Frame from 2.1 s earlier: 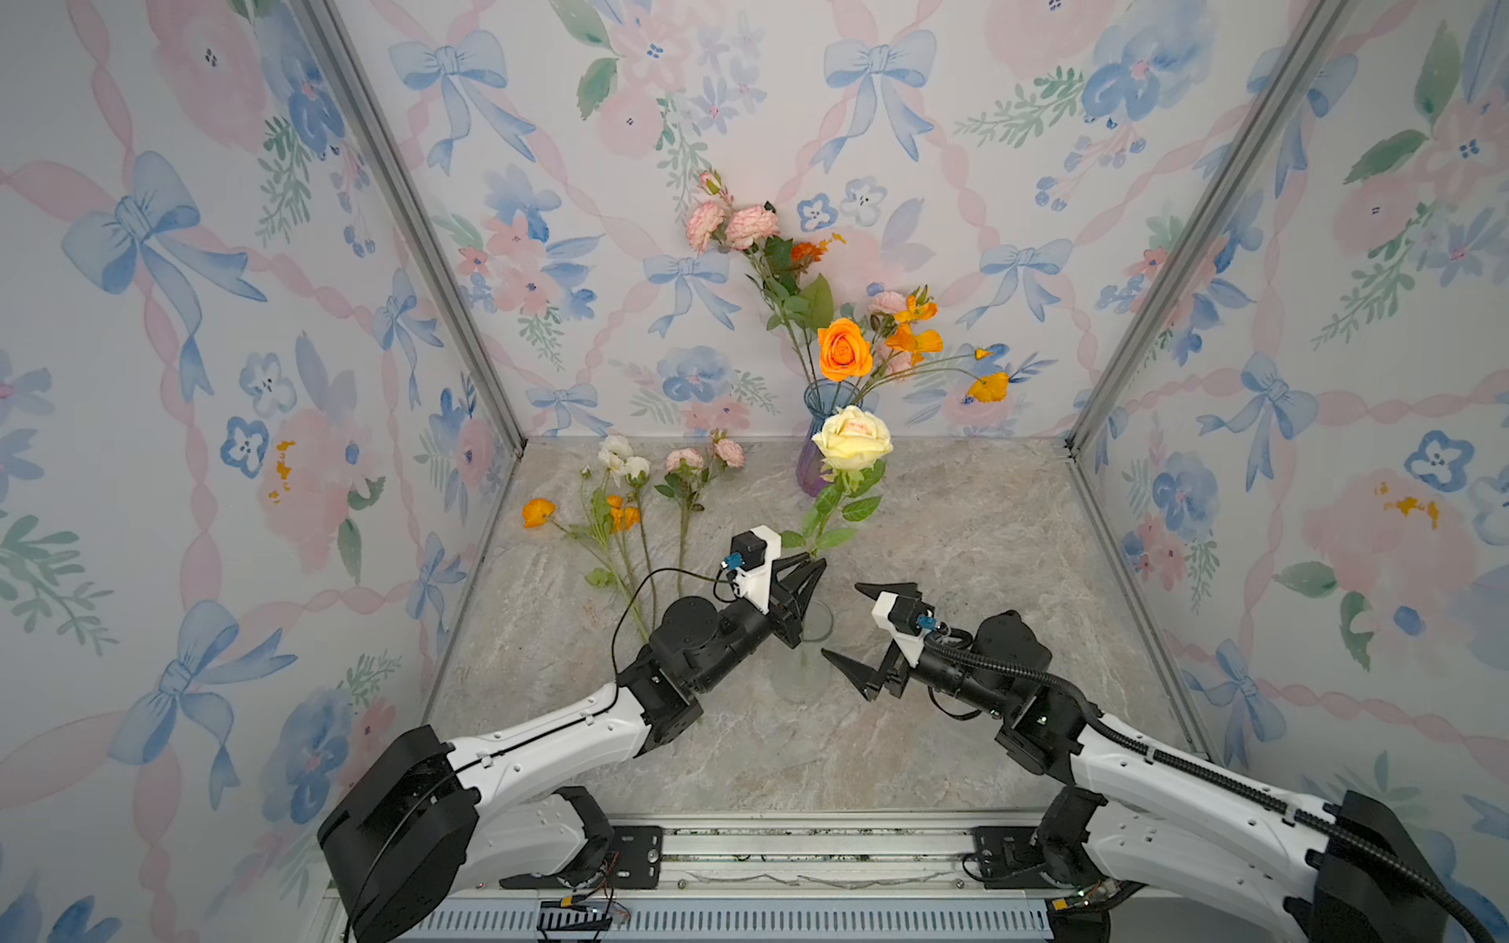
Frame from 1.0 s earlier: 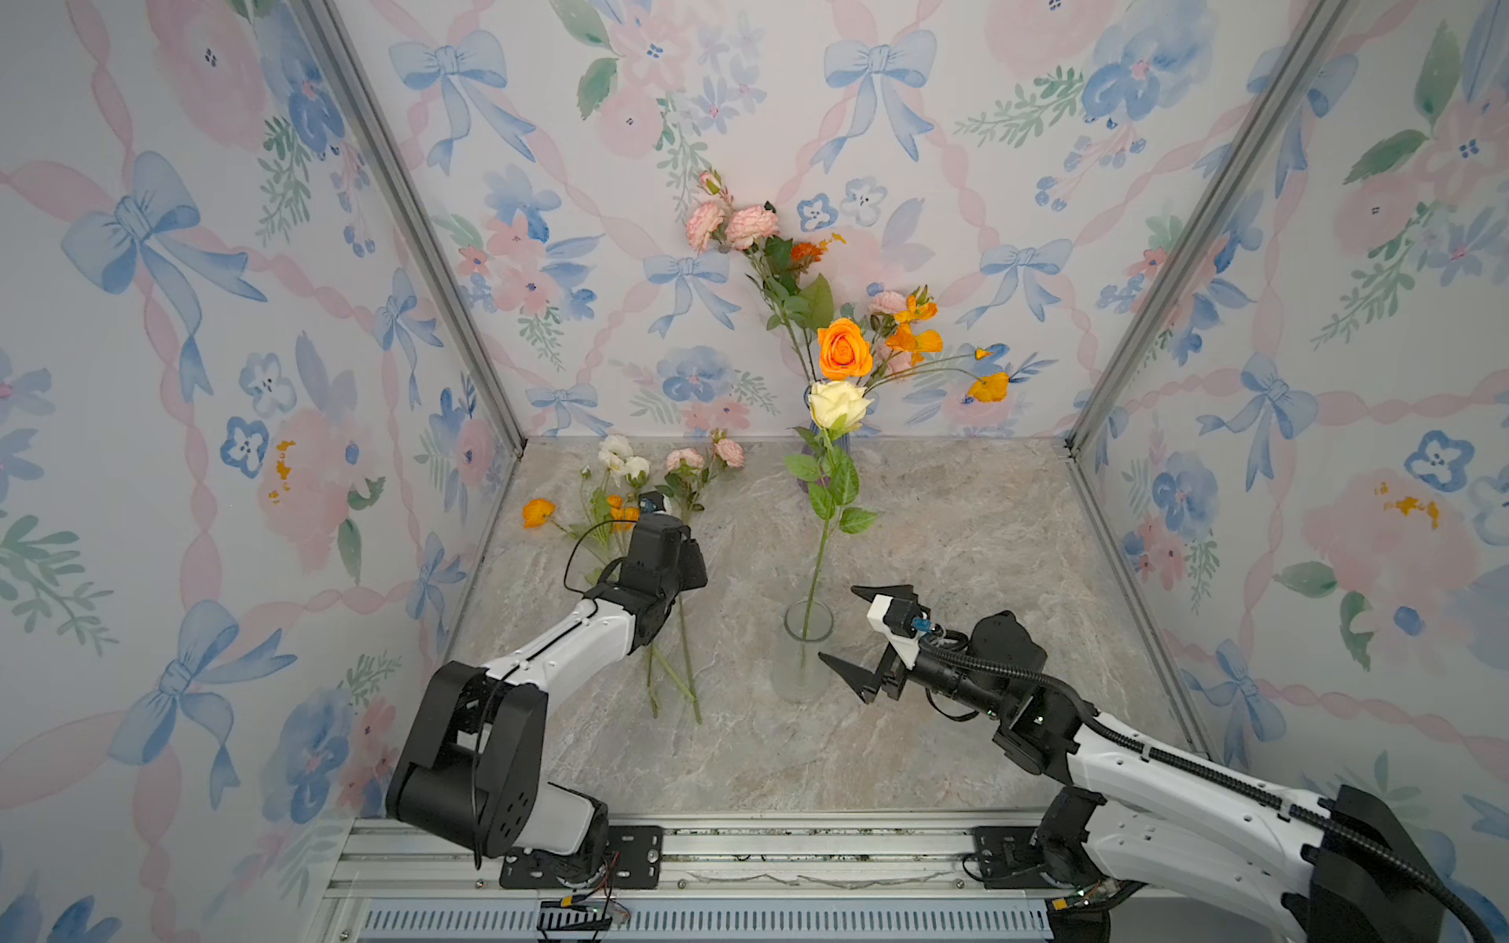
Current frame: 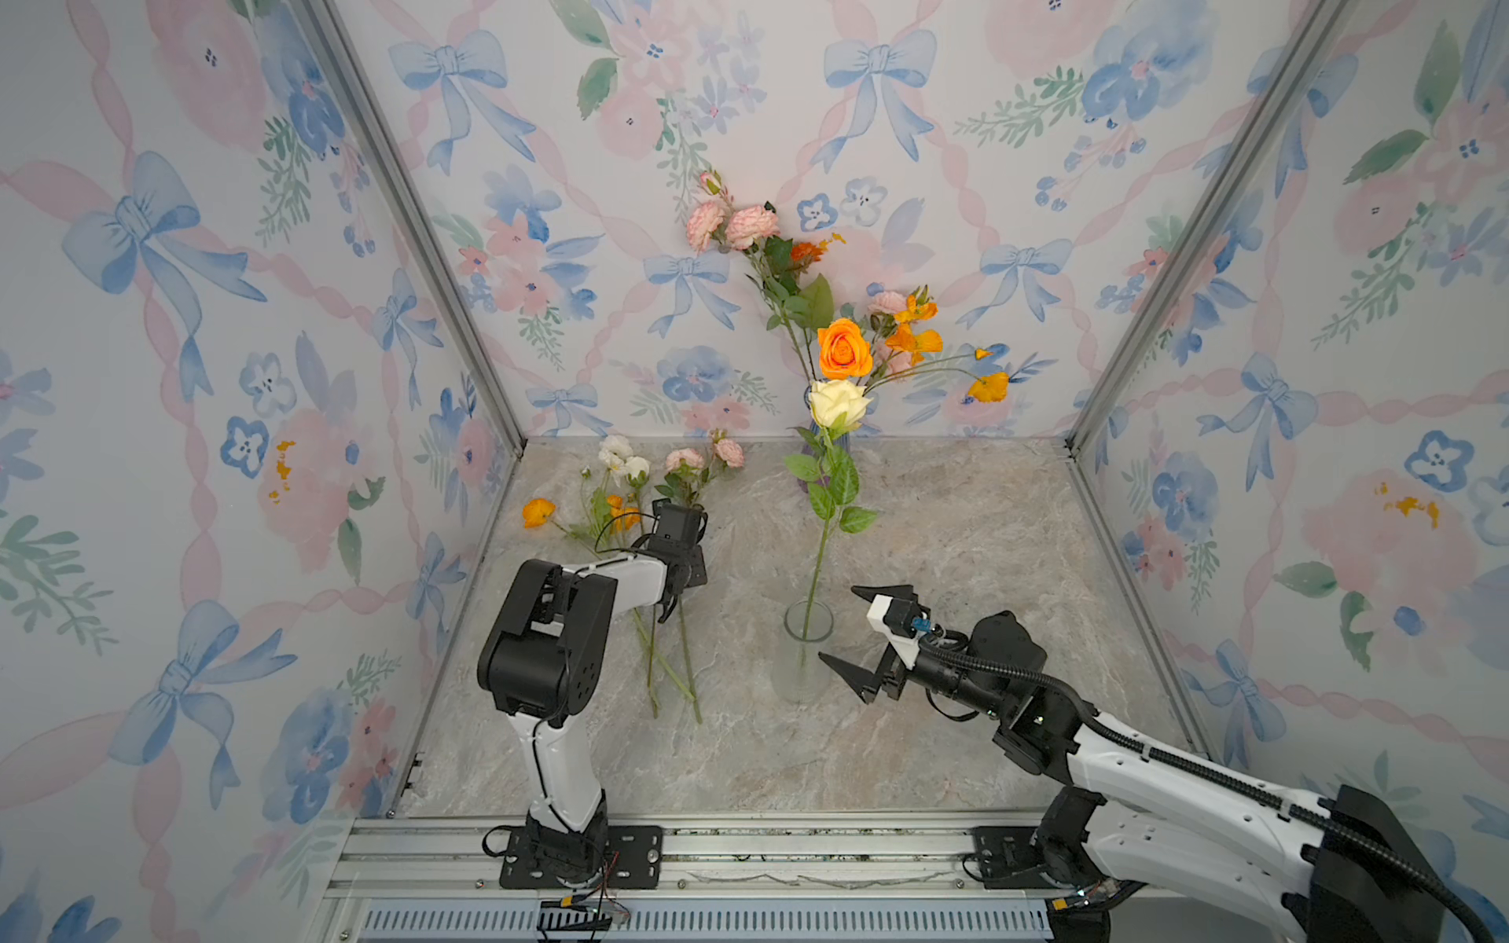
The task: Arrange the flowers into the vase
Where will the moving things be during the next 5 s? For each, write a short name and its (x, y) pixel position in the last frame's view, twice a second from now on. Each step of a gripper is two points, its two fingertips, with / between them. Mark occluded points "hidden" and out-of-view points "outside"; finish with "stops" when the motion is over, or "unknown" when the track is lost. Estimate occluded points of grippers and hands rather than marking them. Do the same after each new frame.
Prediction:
pink peony stem: (693, 533) (694, 523) (694, 429) (691, 311) (795, 352) (900, 392) (985, 436) (986, 485) (984, 522) (990, 542) (1009, 573)
robot's left gripper: (671, 569)/(684, 567) (685, 569)/(687, 569) (680, 507)/(682, 506) (694, 481)/(696, 482) (779, 437)/(781, 439) (836, 464)/(838, 467) (859, 523)/(861, 526) (863, 554)/(865, 556) (856, 578)/(857, 580) (814, 542)/(836, 566) (683, 481)/(724, 488)

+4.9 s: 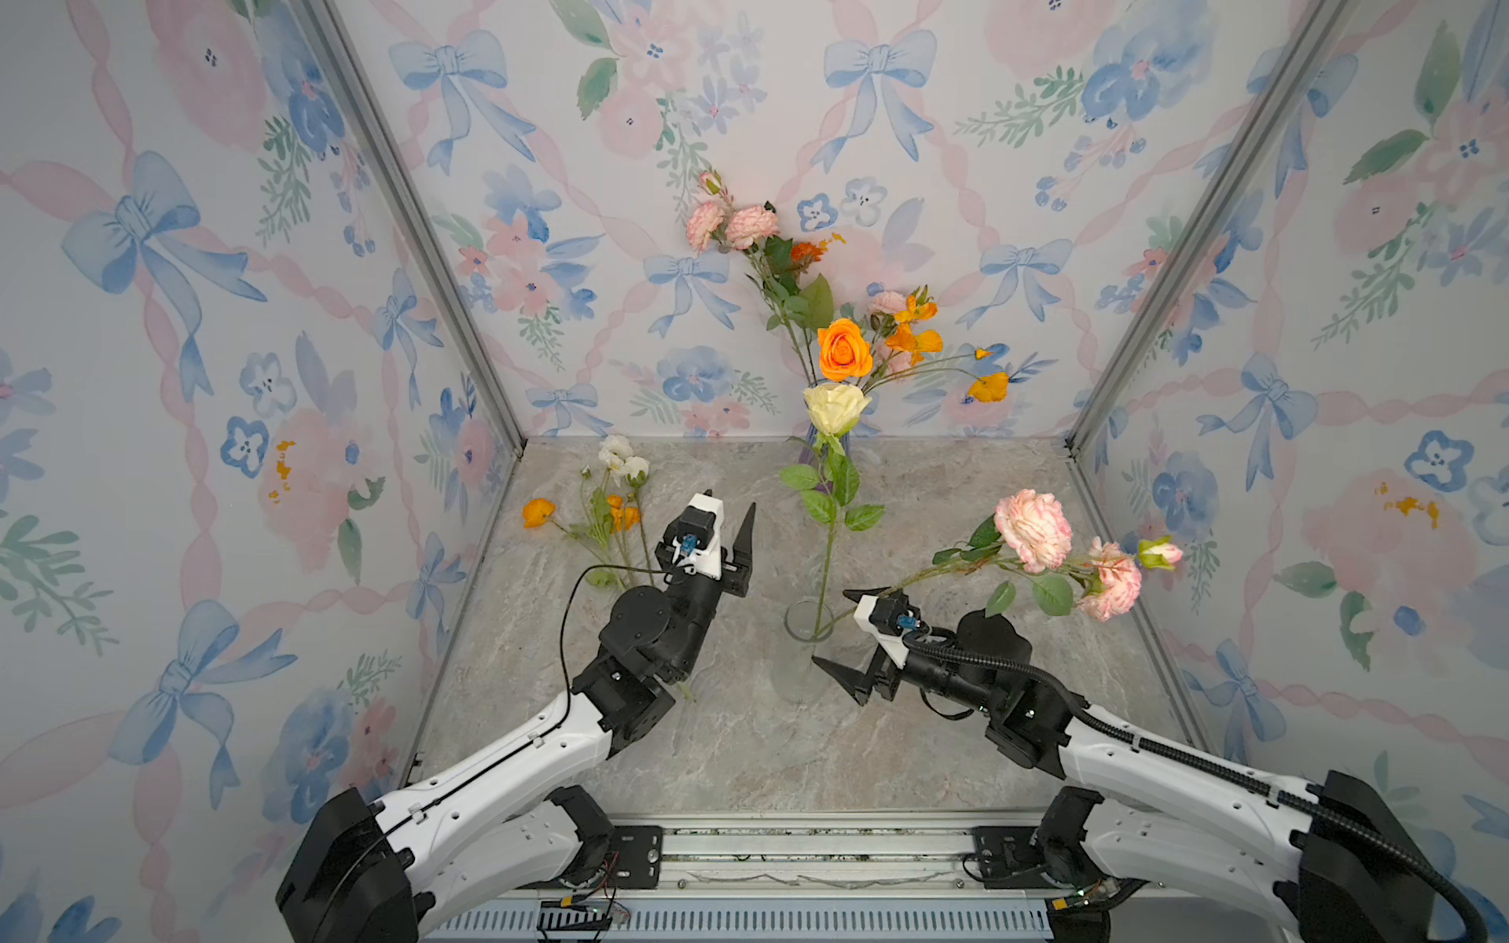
white poppy stem: (625, 542) (625, 542) (625, 542) (625, 542) (624, 542) (623, 537) (625, 508) (636, 409) (705, 315) (832, 314) (909, 420)
robot's left gripper: (711, 492)/(752, 505) (637, 523)/(668, 519) (639, 581)/(656, 574) (624, 577)/(634, 572) (619, 595)/(626, 592) (623, 598)/(626, 596) (620, 567)/(622, 566) (620, 508)/(623, 507) (675, 452)/(678, 453) (779, 490)/(781, 491) (814, 533)/(817, 536)

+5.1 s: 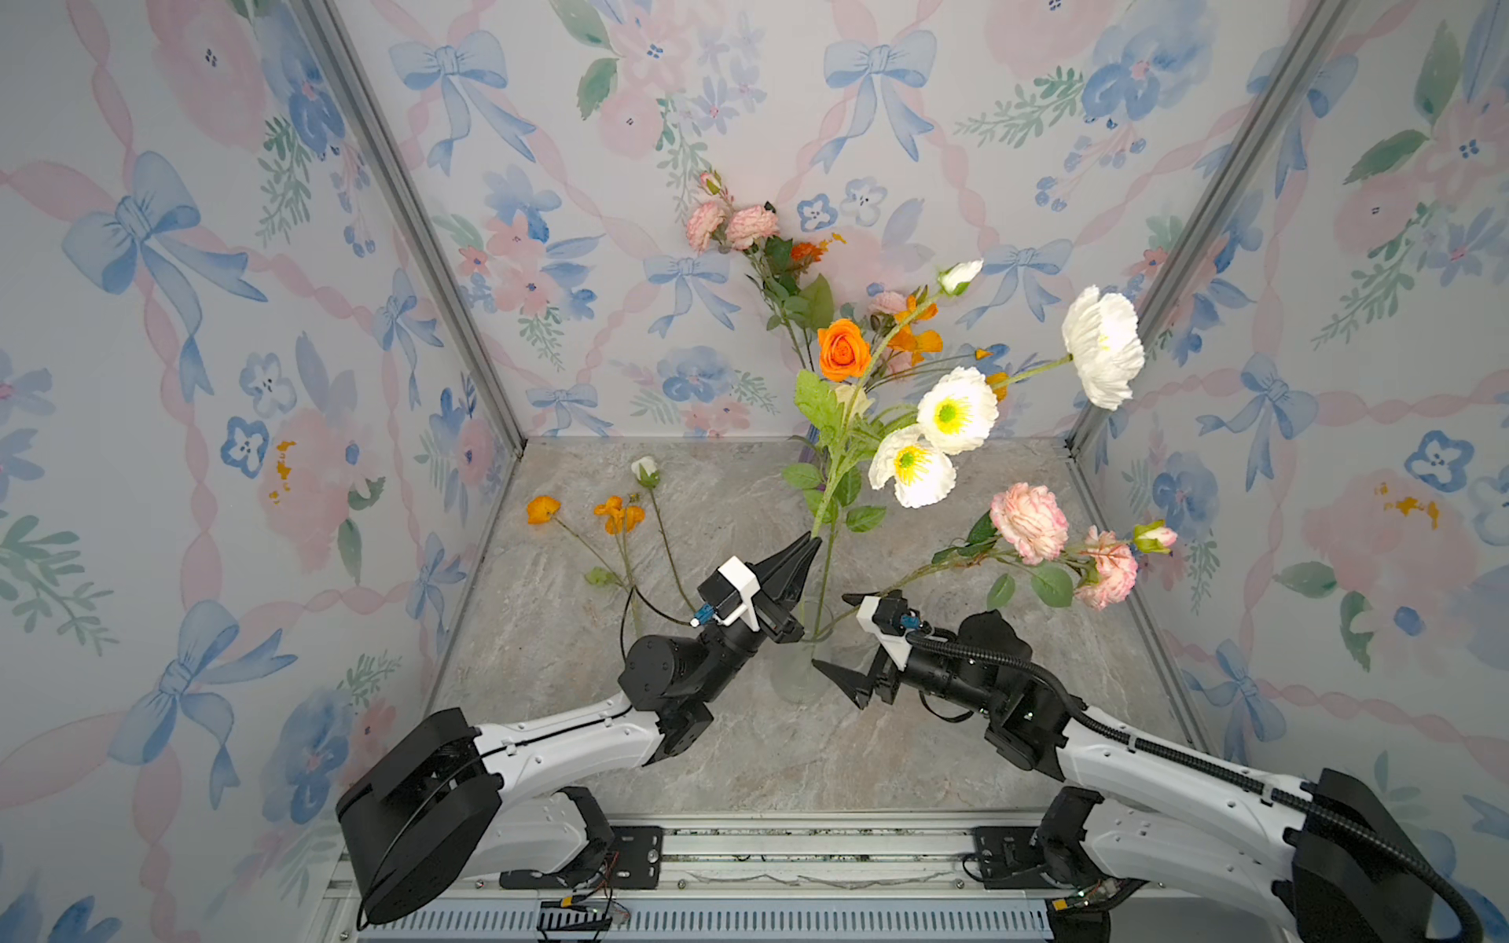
white poppy stem: (920, 434) (920, 477) (920, 511) (916, 517) (897, 479) stops
orange poppy stem: (606, 573) (606, 573) (606, 573) (606, 573) (606, 573) (606, 573) (606, 573) (605, 570) (623, 523) (678, 418) (720, 427)
robot's left gripper: (815, 537)/(818, 539) (821, 572)/(823, 574) (820, 592)/(824, 595) (810, 589)/(825, 601) (732, 505)/(764, 513) (627, 570)/(653, 562) (624, 614)/(647, 606) (634, 620)/(644, 617) (641, 580)/(644, 579) (729, 524)/(731, 525) (781, 530)/(784, 532)

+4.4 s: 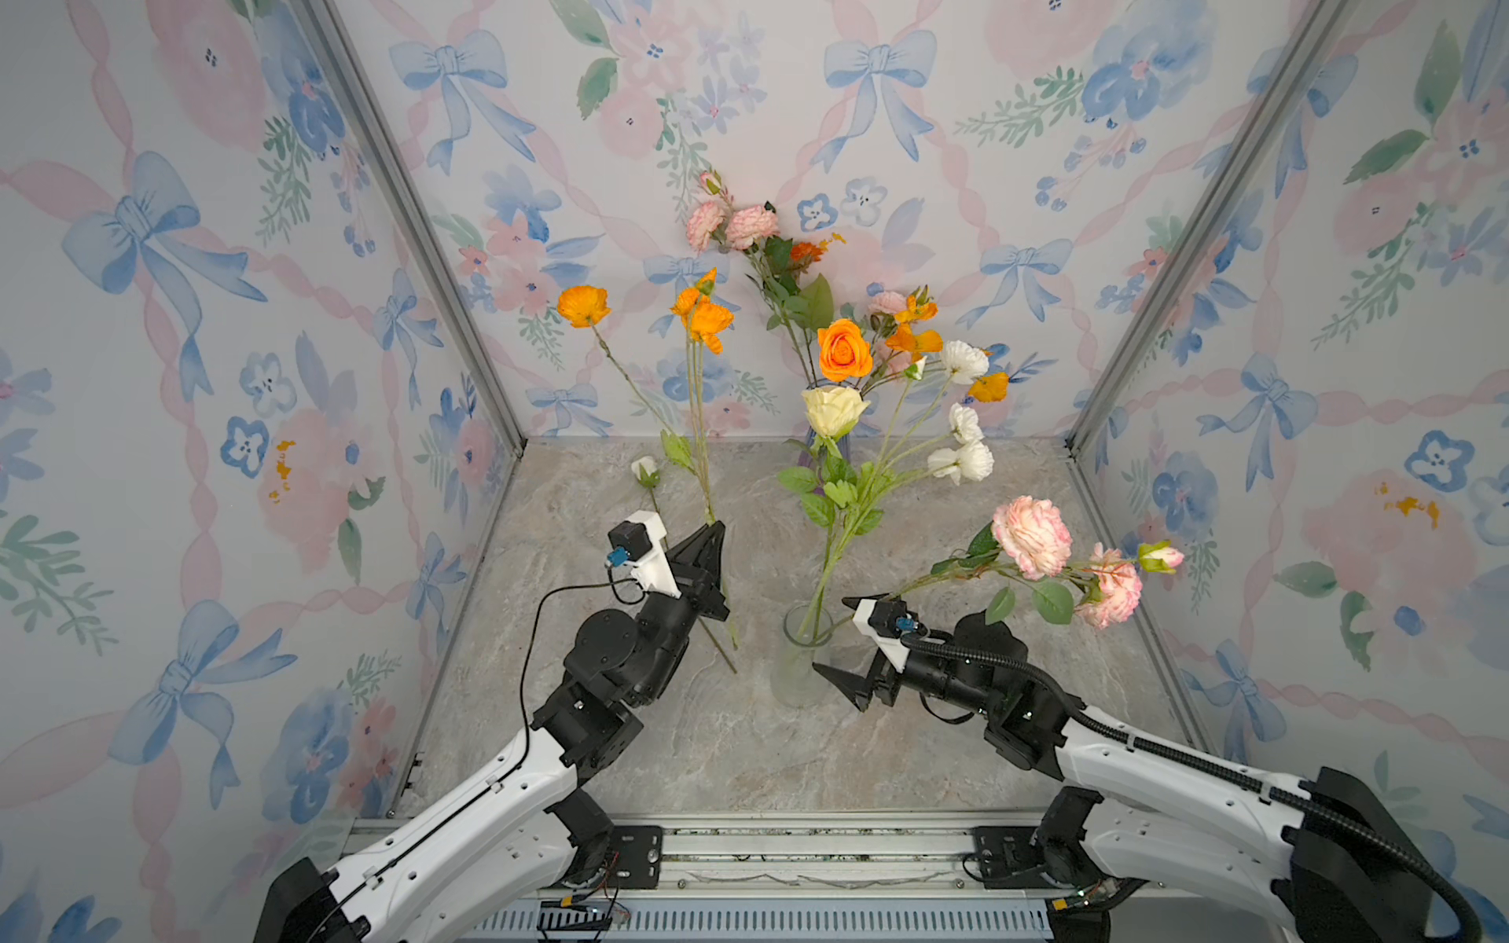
orange poppy stem: (672, 417) (715, 425) (757, 434) (789, 440) (804, 443) (819, 447) (795, 467) (769, 509) (731, 552) (709, 574) (709, 573)
robot's left gripper: (717, 524)/(719, 525) (778, 531)/(780, 532) (794, 557)/(797, 558) (813, 569)/(816, 571) (818, 553)/(821, 554) (826, 562)/(829, 563) (807, 582)/(816, 586) (795, 585)/(814, 595) (744, 571)/(782, 585) (681, 595)/(709, 603) (629, 607)/(648, 600)

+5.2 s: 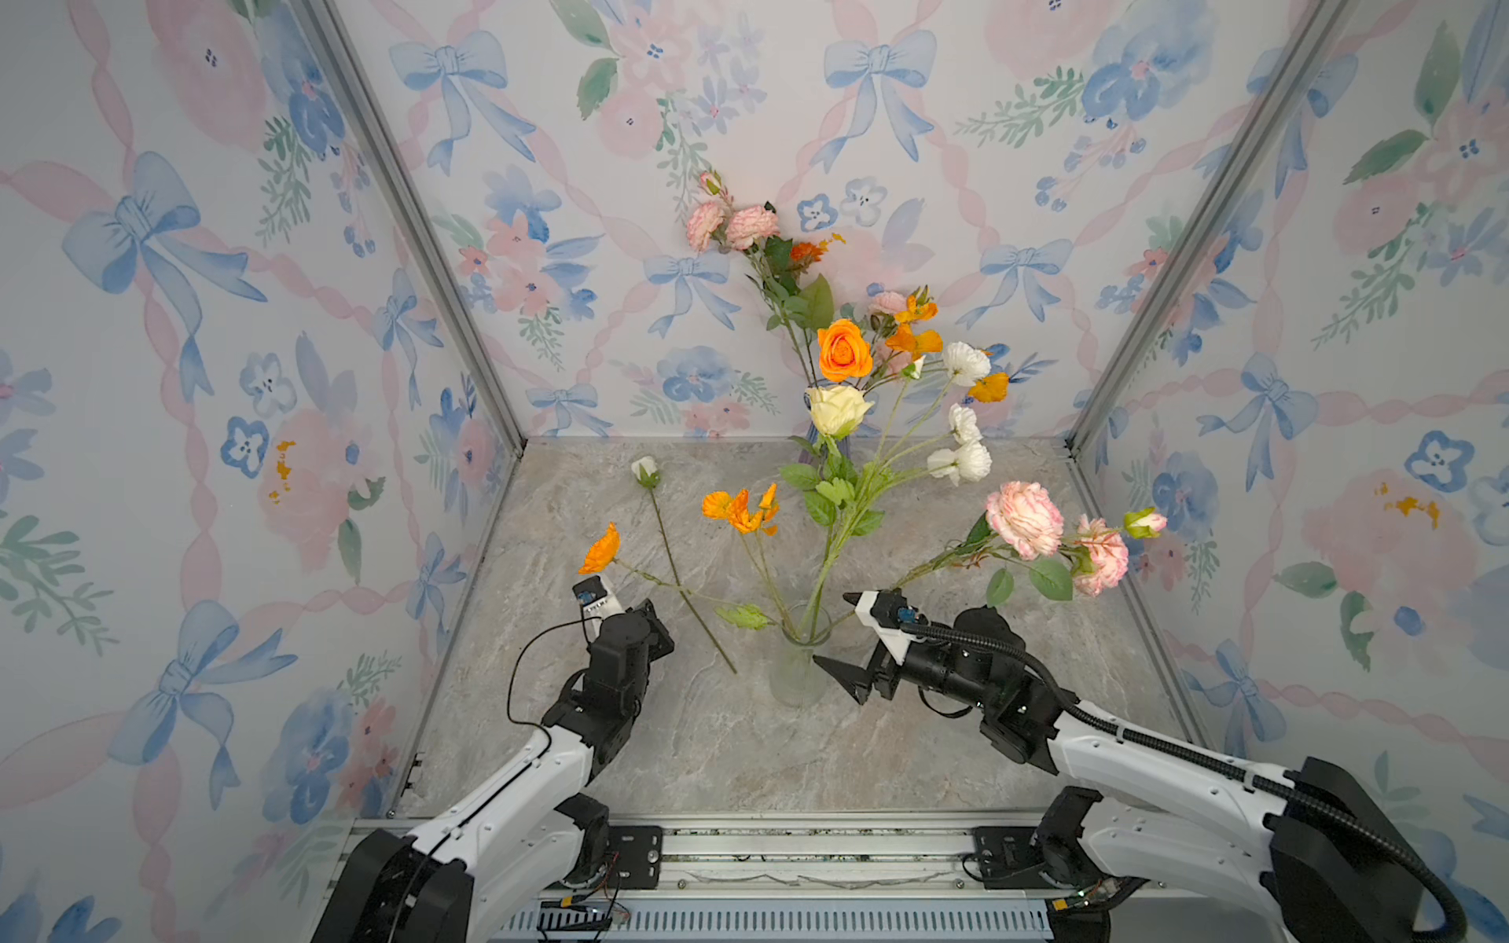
white rose with bare stem: (672, 554) (672, 554) (672, 554) (673, 554) (674, 554) (655, 560) (595, 544) (539, 508) (569, 457) (600, 406) (747, 442)
robot's left gripper: (632, 610)/(649, 602) (658, 546)/(670, 540) (661, 543)/(672, 537) (664, 547)/(672, 543) (667, 544)/(673, 541) (658, 547)/(660, 547) (588, 552)/(590, 551) (550, 534)/(553, 533) (632, 492)/(634, 493) (592, 457)/(595, 458) (679, 517)/(682, 520)

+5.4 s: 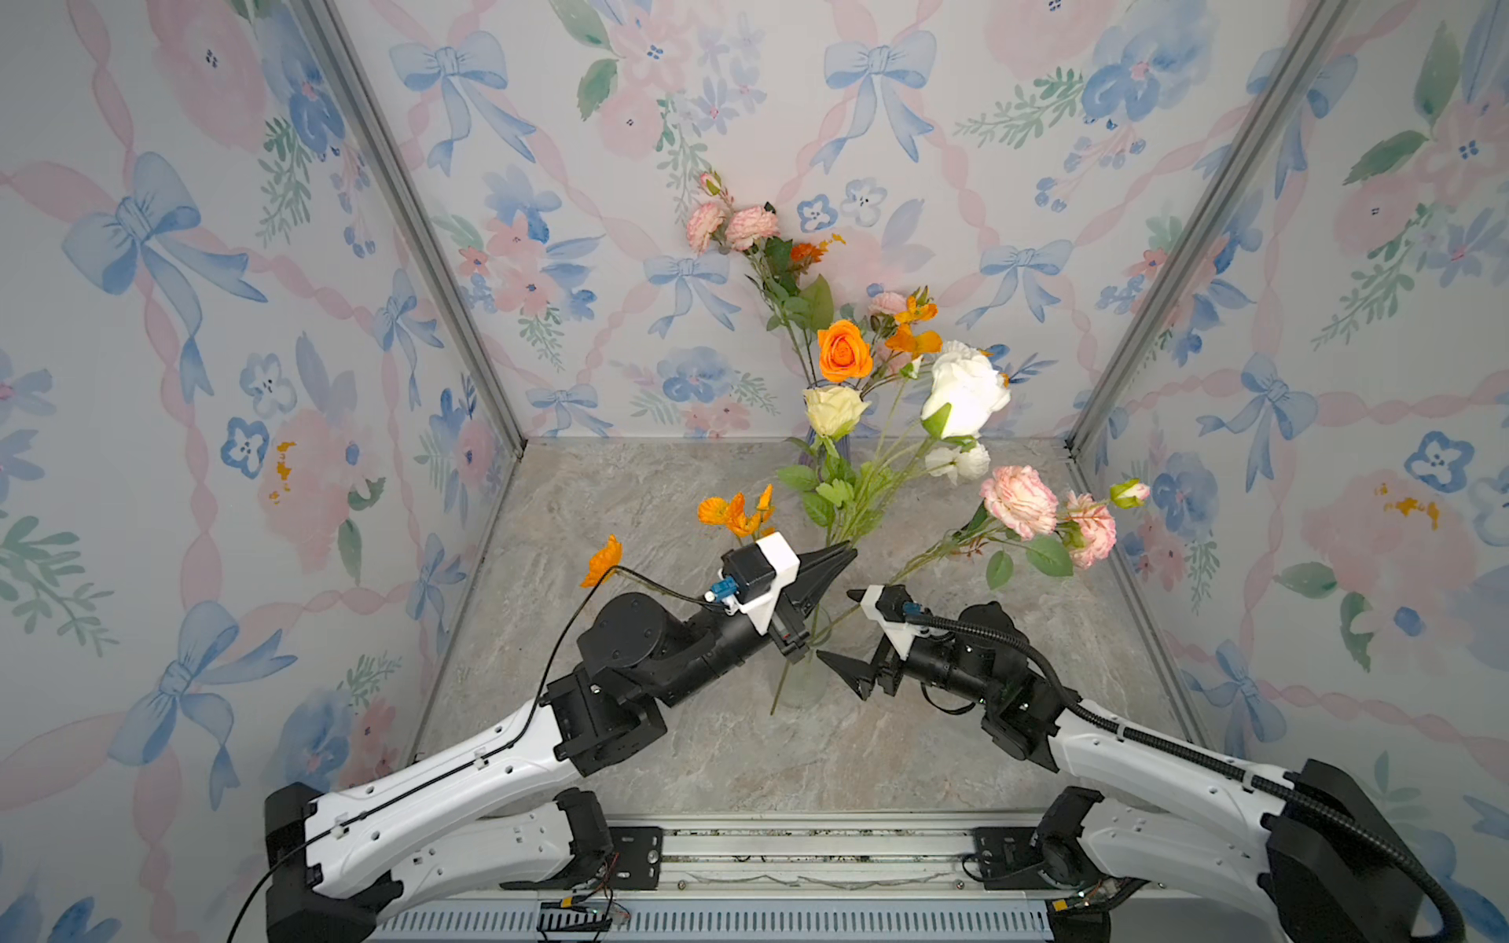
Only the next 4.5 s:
pink peony stem: (993, 542) (993, 542) (993, 542) (993, 542) (993, 542) (995, 548) (998, 553) (1001, 560) (1005, 569) (1011, 576)
white rose with bare stem: (889, 488) (917, 464) (882, 464) (874, 502) (865, 540) stops
robot's left gripper: (849, 543)/(851, 546) (890, 489)/(893, 491) (846, 495)/(849, 496) (828, 537)/(838, 543) (812, 551)/(836, 565) (777, 570)/(831, 613) (782, 625)/(835, 687) (766, 643)/(820, 694) (784, 621)/(836, 666) (797, 608)/(843, 644)
robot's right gripper: (819, 651)/(848, 594) (819, 651)/(849, 594) (819, 651)/(848, 594) (818, 652)/(848, 595) (818, 652)/(848, 595) (818, 652)/(848, 595) (822, 652)/(852, 594) (849, 677)/(879, 620) stops

